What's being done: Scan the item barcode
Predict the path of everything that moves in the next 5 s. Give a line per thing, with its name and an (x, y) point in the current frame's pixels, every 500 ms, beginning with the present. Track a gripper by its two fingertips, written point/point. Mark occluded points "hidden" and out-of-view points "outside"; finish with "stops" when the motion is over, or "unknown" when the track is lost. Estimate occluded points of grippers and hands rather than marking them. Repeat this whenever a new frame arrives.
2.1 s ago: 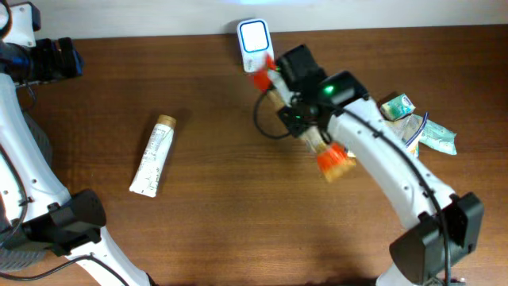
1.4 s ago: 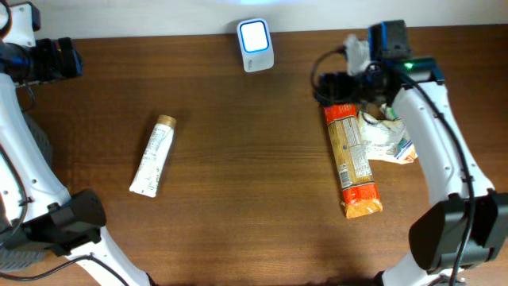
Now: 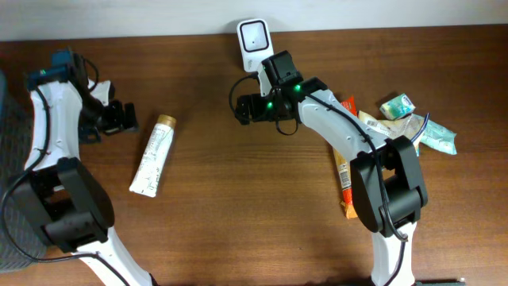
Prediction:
white tube with gold cap: (154, 156) (164, 163) (170, 160) (171, 164) (170, 163) (167, 163) (190, 153) (212, 143) (229, 132) (239, 120) (242, 113)
robot's left gripper: (102, 139)/(138, 129) (137, 155)/(170, 147) (143, 120)/(175, 108) (92, 107)/(124, 89) stops
robot's right gripper: (236, 115)/(267, 111) (236, 114)/(266, 110) (233, 118)/(260, 112) (174, 170)/(186, 141) (181, 173)/(191, 151) (184, 170)/(190, 160) (189, 167)/(190, 166) (235, 141)/(241, 139) (211, 154)/(224, 144) (246, 148)/(264, 141) (240, 106)/(269, 114)

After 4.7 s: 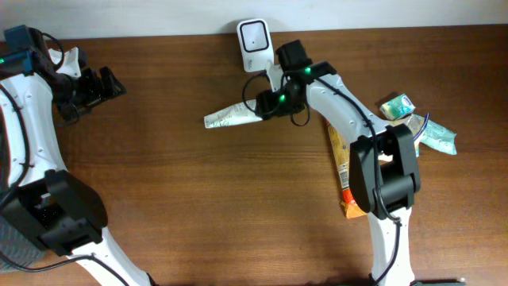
white tube with gold cap: (242, 113) (242, 113) (241, 108) (238, 109) (236, 109) (236, 108) (226, 127) (232, 139) (264, 88) (284, 36) (277, 33)
robot's right gripper: (255, 114)/(273, 109) (224, 104)/(254, 119) (228, 116)/(237, 121) (231, 167)/(234, 166) (232, 103)/(255, 109) (231, 108)/(249, 115) (234, 118)/(234, 118) (221, 156)/(221, 156) (278, 72)/(279, 71) (283, 11)/(283, 11) (285, 35)/(286, 35)

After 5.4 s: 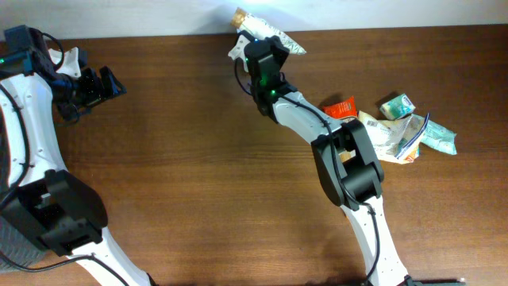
white tube with gold cap: (268, 33) (268, 34) (299, 96) (327, 153) stops
robot's right gripper: (274, 38)/(274, 38) (276, 33)/(276, 33) (309, 127)/(310, 127) (319, 158)/(339, 153) (313, 84)/(363, 75) (333, 72)/(387, 67) (392, 87)/(447, 93) (375, 156)/(419, 158) (366, 169)/(406, 171) stops

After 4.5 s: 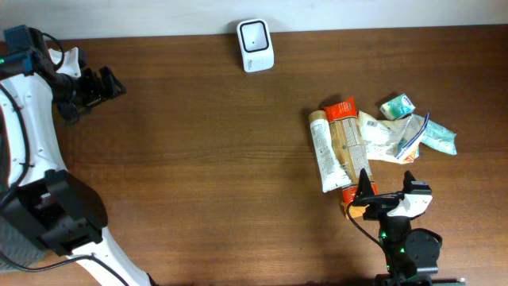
robot's left gripper: (92, 107)/(124, 89) (92, 107)/(124, 89) (89, 101)/(122, 84) (102, 72)/(148, 66) (102, 47)/(158, 49) (110, 102)/(162, 104) (120, 168)/(168, 172) (119, 180)/(165, 183) stops

